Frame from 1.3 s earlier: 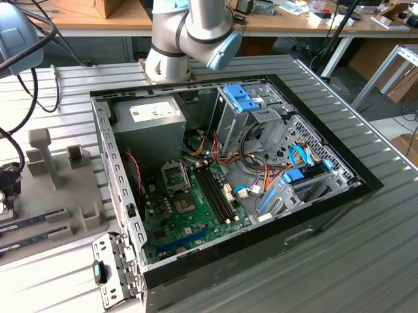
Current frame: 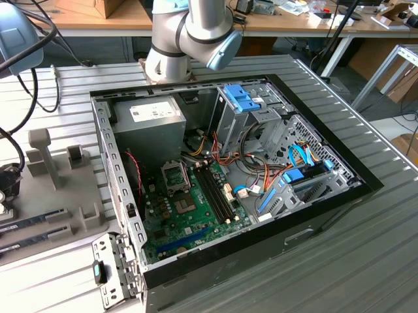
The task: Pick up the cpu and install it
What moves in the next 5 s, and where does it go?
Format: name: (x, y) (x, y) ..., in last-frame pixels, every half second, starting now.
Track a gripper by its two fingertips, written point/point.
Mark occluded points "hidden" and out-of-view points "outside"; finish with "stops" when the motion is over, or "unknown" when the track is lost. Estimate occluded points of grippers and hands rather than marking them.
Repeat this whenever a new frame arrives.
gripper: (6, 207)/outside (5, 207)/outside (5, 206)/outside (3, 204)/outside (2, 202)/outside (2, 202)/outside (2, 201)/outside (1, 201)/outside (1, 200)/outside outside outside

